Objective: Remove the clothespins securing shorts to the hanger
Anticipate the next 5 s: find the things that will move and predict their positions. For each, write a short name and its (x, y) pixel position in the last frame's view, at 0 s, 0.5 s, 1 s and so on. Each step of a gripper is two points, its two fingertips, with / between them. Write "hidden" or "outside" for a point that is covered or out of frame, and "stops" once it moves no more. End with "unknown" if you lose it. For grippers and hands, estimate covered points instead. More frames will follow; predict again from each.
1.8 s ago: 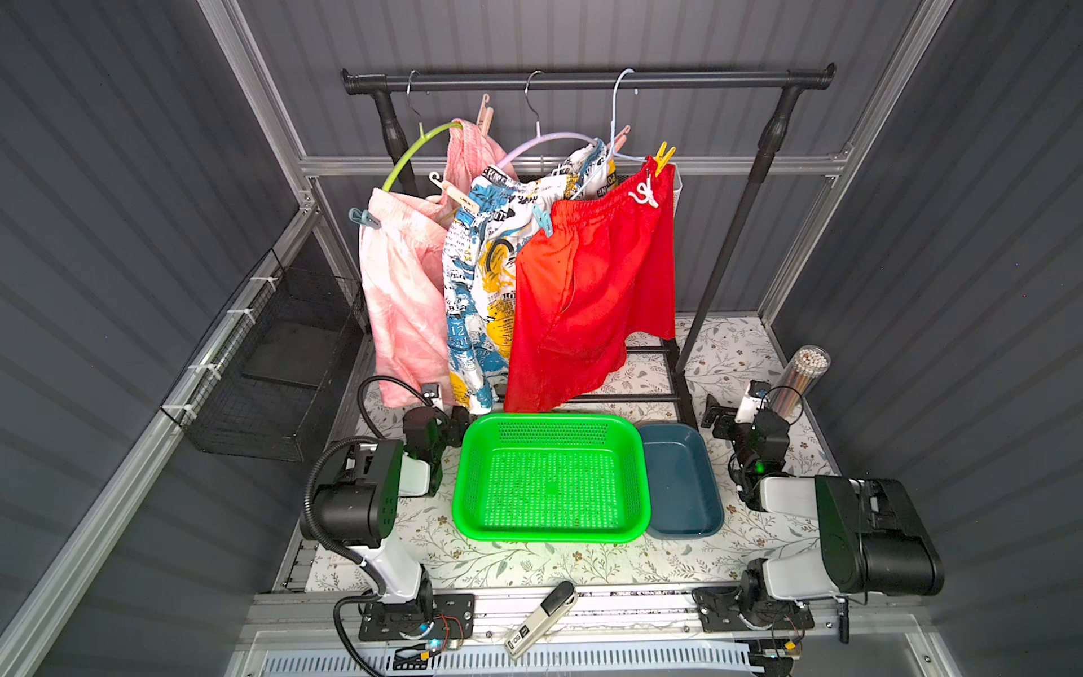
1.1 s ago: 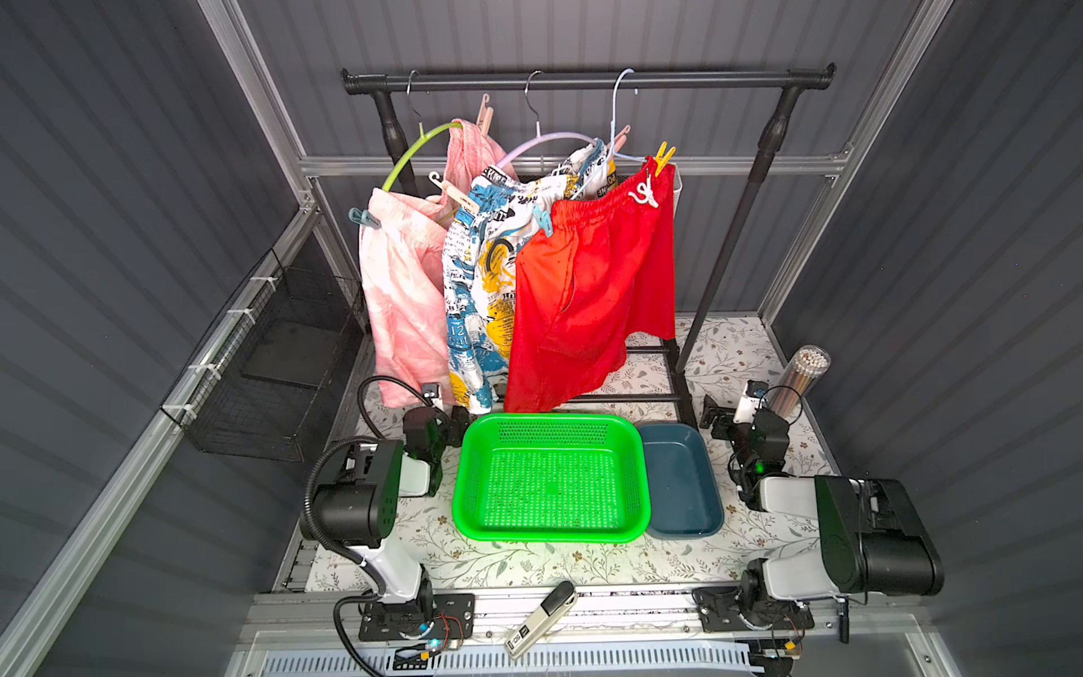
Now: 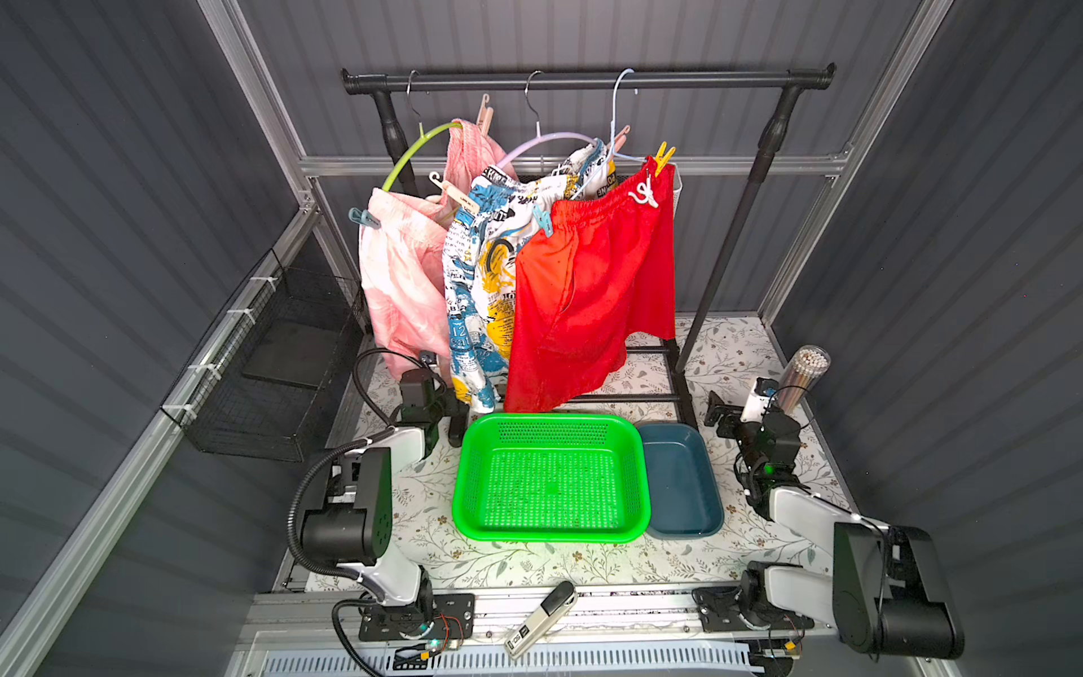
pink shorts: (423, 264) (423, 264) (423, 264) (423, 267) (425, 276) (427, 279) (428, 279) (428, 279) (439, 274) (446, 271) (450, 266)
lime green hanger: (425, 161) (425, 161) (425, 161) (425, 161) (425, 161) (425, 161) (425, 161) (426, 159) (438, 152) (442, 147) (440, 140)
pale pink clothespin: (484, 115) (484, 115) (484, 115) (484, 115) (484, 115) (484, 115) (484, 115) (484, 115) (485, 107) (482, 99) (481, 84)
teal clothespin: (364, 218) (364, 218) (364, 218) (364, 218) (364, 218) hidden hidden hidden (406, 220) stops
left gripper: (445, 388)/(455, 391) (444, 389)/(456, 392) (443, 388)/(457, 391) (443, 369)/(460, 374) (419, 328)/(438, 330) (406, 290)/(428, 290) (403, 256)/(428, 256) (399, 242)/(423, 242) (410, 230)/(424, 232) (419, 227)/(427, 229) (424, 223)/(431, 225)
right gripper: (711, 393)/(706, 421) (699, 375)/(693, 401) (684, 352)/(677, 376) (658, 363)/(653, 387) (647, 372)/(648, 396) (637, 379)/(644, 403) (628, 384)/(640, 408) (624, 386)/(636, 410) stops

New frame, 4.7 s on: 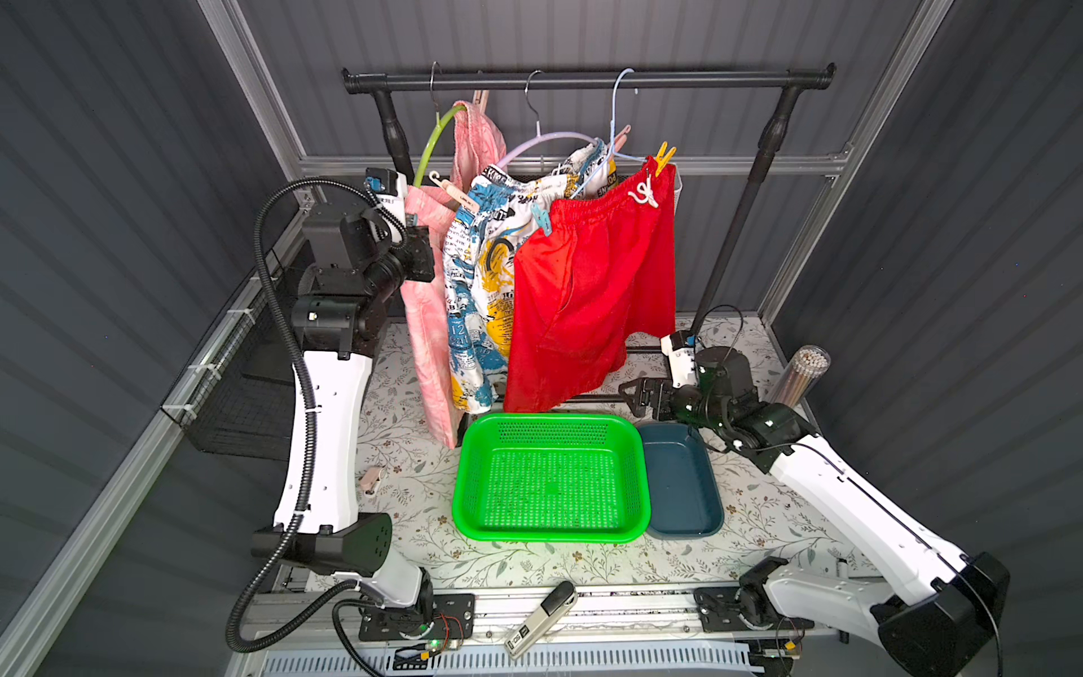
pink shorts: (448, 271) (452, 262) (454, 264) (428, 318) (406, 322) (383, 323) (389, 323) (449, 328) (543, 320) (570, 335) (579, 355)
lime green hanger: (442, 146) (438, 137) (433, 139) (403, 184) (361, 196) (319, 201) (320, 209) (406, 232) (522, 225) (547, 236) (549, 251)
pale pink clothespin: (481, 96) (481, 76) (481, 68) (447, 113) (411, 96) (377, 68) (399, 45) (530, 65) (657, 118) (678, 146) (672, 168)
teal clothespin: (408, 220) (406, 215) (398, 225) (359, 289) (313, 332) (267, 372) (251, 406) (301, 423) (401, 338) (430, 325) (440, 330)
blue and yellow patterned shorts: (504, 271) (504, 271) (508, 274) (514, 283) (511, 280) (509, 278) (515, 280) (526, 281) hidden hidden hidden
left gripper: (421, 227)/(428, 228) (426, 220)/(433, 223) (421, 227)/(428, 228) (389, 284)/(396, 286) (354, 315)/(361, 318) (321, 343)/(327, 346) (318, 364)/(325, 369) (375, 381)/(381, 386) (463, 333)/(467, 338) (485, 328)/(488, 333) (491, 333)/(494, 338)
right gripper: (619, 388)/(631, 410) (618, 388)/(630, 411) (618, 389)/(630, 411) (614, 389)/(626, 411) (609, 388)/(620, 409) (602, 386)/(614, 406) (585, 368)/(598, 387) (563, 353)/(578, 371) (635, 358)/(643, 382) (655, 367)/(661, 392) (661, 376)/(666, 402)

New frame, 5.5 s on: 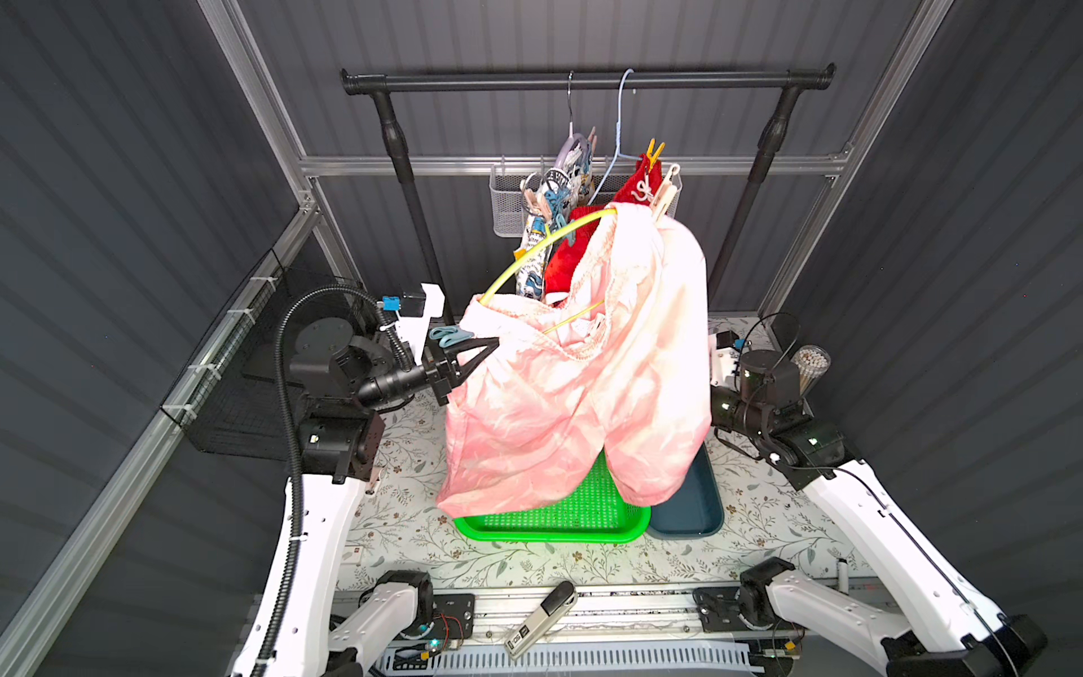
pink shorts: (589, 376) (620, 365) (596, 403) (562, 437) (572, 443) stops
lime green hanger: (552, 266) (611, 279) (584, 316) (562, 352) (574, 366) (582, 369) (588, 373) stops
pale pink clothespin: (667, 190) (734, 216) (684, 257) (635, 306) (650, 332) (657, 337) (665, 344) (671, 348) stops
teal clothespin: (450, 335) (505, 340) (486, 378) (476, 406) (487, 408) (494, 405) (499, 403) stops
left gripper: (498, 338)/(499, 344) (548, 349)/(549, 354) (524, 382)/(526, 387) (503, 408)/(504, 413) (513, 416)/(514, 421) (520, 415)/(521, 420) (525, 417)/(527, 422) stops
right gripper: (667, 386)/(672, 411) (665, 391)/(670, 417) (643, 410)/(649, 434) (628, 423)/(635, 445) (667, 381)/(677, 403) (667, 369)/(675, 379) (674, 346)/(669, 361) (678, 333)/(665, 350) (676, 336)/(666, 350) stops

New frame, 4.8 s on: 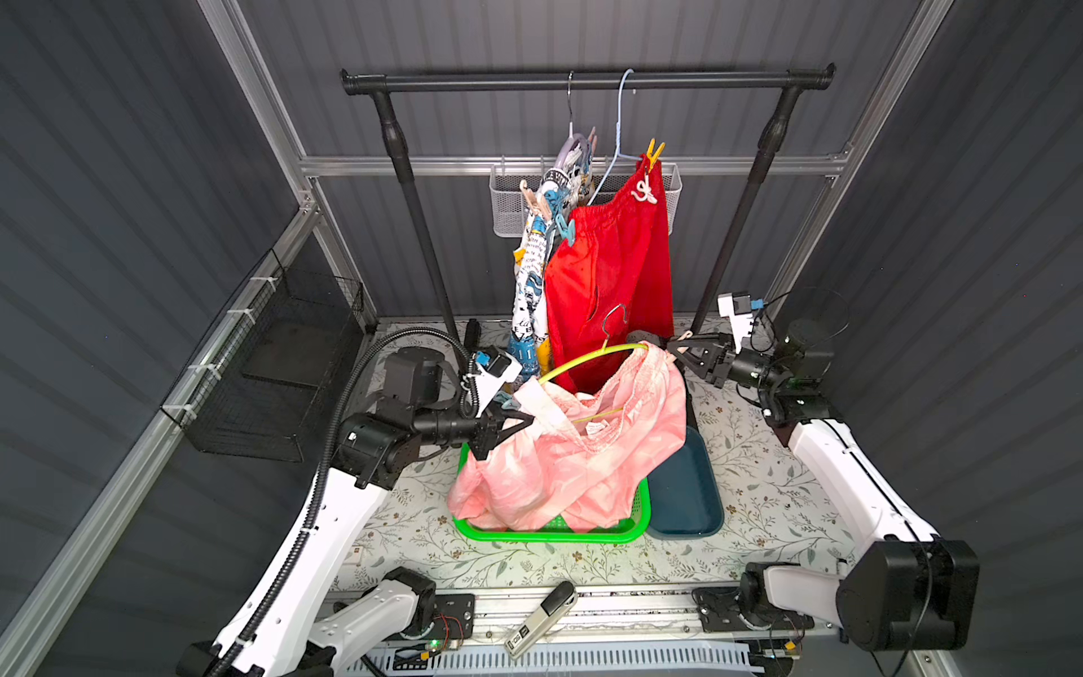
lime green hanger: (596, 372) (594, 371) (591, 377) (592, 378) (597, 374) (601, 376) (604, 380) (604, 378) (603, 376) (591, 370) (577, 362)
pale pink clothespin: (675, 347) (674, 350) (674, 357) (673, 360) (676, 358) (679, 360) (681, 365) (687, 366) stops
right gripper: (674, 340)/(667, 350) (672, 340)/(667, 349) (674, 347)/(668, 354) (668, 351)/(663, 358) (667, 351)/(662, 360) (669, 349)/(664, 359) (670, 354)/(664, 365) (676, 359)/(668, 371) (681, 359)/(674, 368) (687, 360)/(681, 368) (694, 362)/(689, 369)

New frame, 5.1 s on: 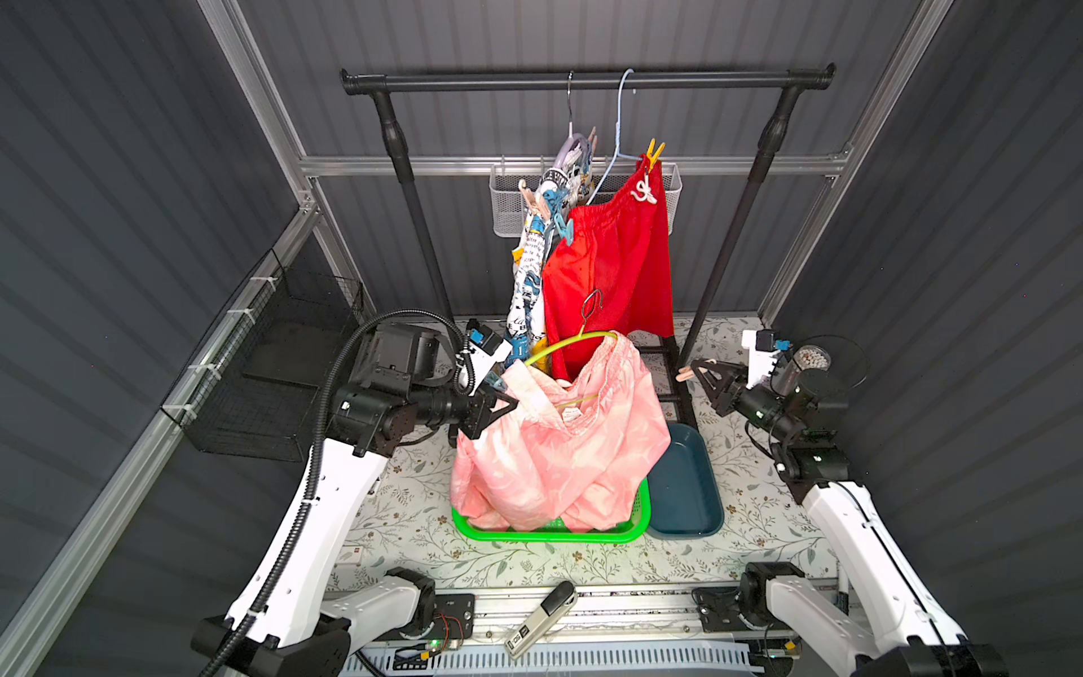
lime green hanger: (574, 361) (577, 356) (579, 354) (582, 357) (588, 368) (595, 378) stops
pale pink clothespin: (692, 372) (686, 437) (677, 485) (667, 504) stops
left gripper: (518, 399)/(518, 405) (520, 398)/(520, 403) (522, 398)/(522, 403) (523, 401)/(523, 406) (525, 409)/(525, 414) (527, 417)/(527, 422) (529, 420)/(529, 425) (530, 415)/(530, 420) (520, 392)/(522, 399) (521, 386)/(523, 393) (524, 383)/(525, 390)
right gripper: (696, 362)/(690, 369) (686, 425)/(681, 433) (680, 452)/(675, 465) (678, 428)/(671, 447) (666, 400)/(657, 423) (655, 372)/(643, 399) (649, 361)/(637, 383) (650, 375)/(644, 380) stops

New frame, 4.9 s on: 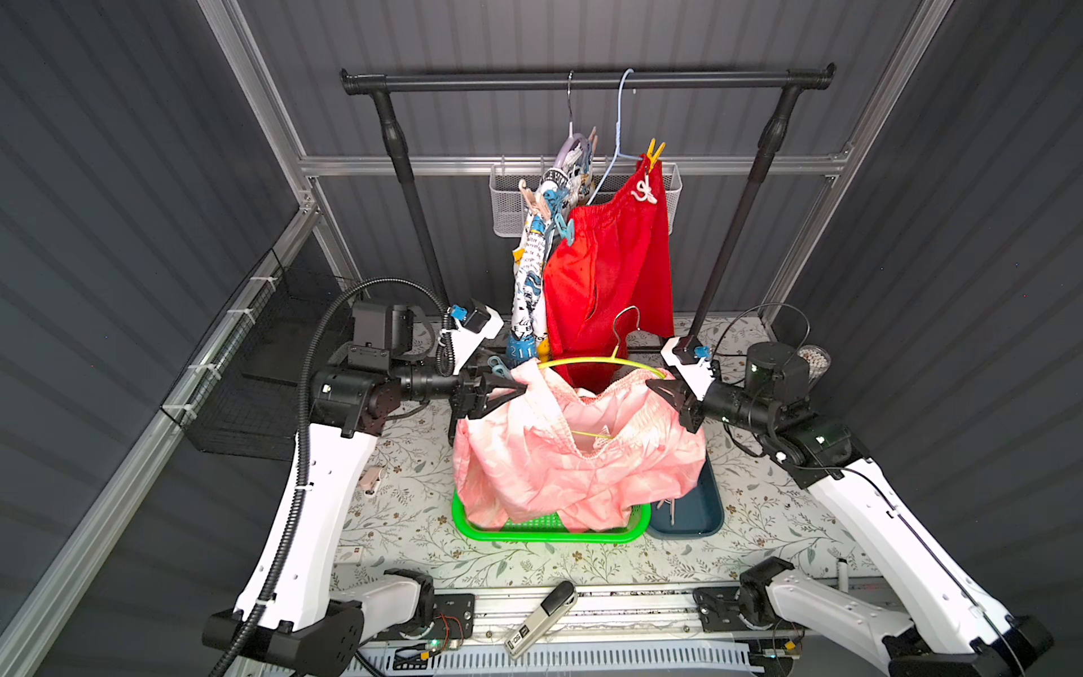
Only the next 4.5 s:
left gripper: (525, 384)/(526, 391) (521, 379)/(521, 386) (514, 365)/(512, 374) (507, 352)/(503, 362) (503, 337)/(499, 351) (506, 330)/(501, 347) (510, 346)/(502, 364) (512, 350)/(506, 364) (513, 352)/(510, 362) (512, 344)/(510, 352)

